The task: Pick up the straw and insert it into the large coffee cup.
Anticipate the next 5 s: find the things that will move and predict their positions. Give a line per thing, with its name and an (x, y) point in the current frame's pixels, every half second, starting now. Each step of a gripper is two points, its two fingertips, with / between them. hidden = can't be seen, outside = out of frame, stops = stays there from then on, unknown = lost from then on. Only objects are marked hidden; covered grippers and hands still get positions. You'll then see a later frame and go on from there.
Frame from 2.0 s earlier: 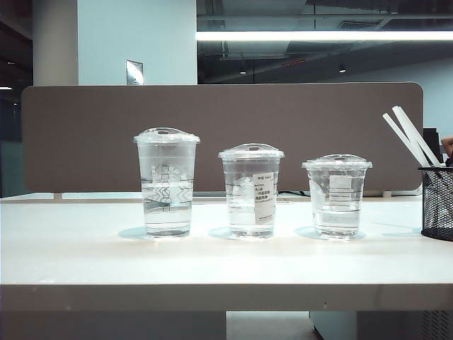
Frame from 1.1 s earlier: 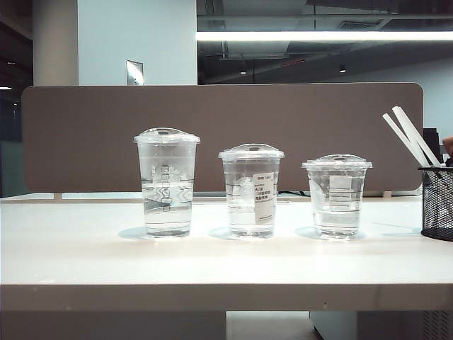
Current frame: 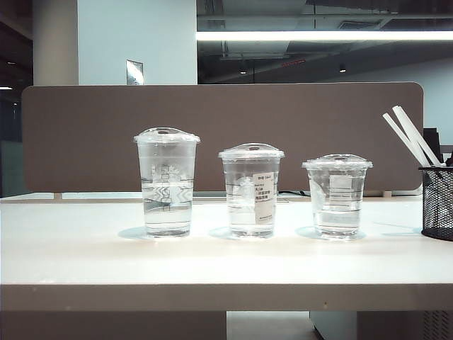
white plastic straw: (432, 174) (432, 174) (432, 174) (432, 174) (432, 174) (432, 174) (432, 174) (432, 174) (432, 174) (433, 171) (433, 165)
black robot gripper: outside outside outside outside (451, 90)/(452, 93) (432, 96)/(434, 99) (413, 105)/(415, 108) (412, 98)/(416, 101) (400, 128)/(408, 129) (397, 132)/(406, 133) (399, 128)/(402, 129)

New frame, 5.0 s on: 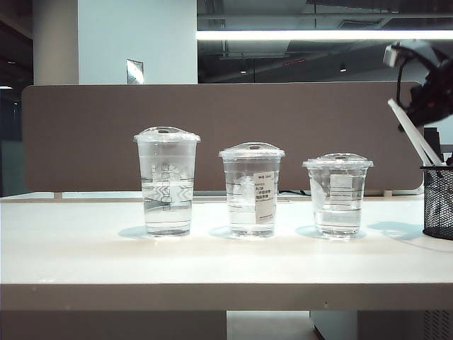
white plastic straw: (433, 164) (438, 95) (381, 14) (283, 4) (213, 2) (175, 11) (166, 38) (164, 56) (164, 57) (164, 67) (164, 83)
black robot gripper: (399, 127)/(402, 129) (406, 59)/(409, 62) outside outside outside outside outside (154, 8)/(157, 11) (154, 8)/(157, 11) (153, 19)/(156, 23) (152, 38)/(155, 42)

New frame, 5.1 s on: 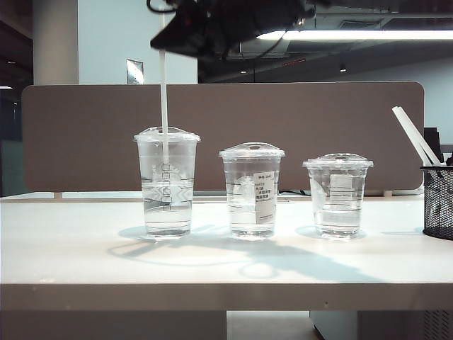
white plastic straw: (163, 87) (163, 126) (166, 158) stops
black robot gripper: (151, 42)/(154, 46) (143, 69)/(155, 76) (132, 65)/(161, 80) outside outside (421, 59)/(425, 63) (444, 111)/(445, 118) outside outside outside outside

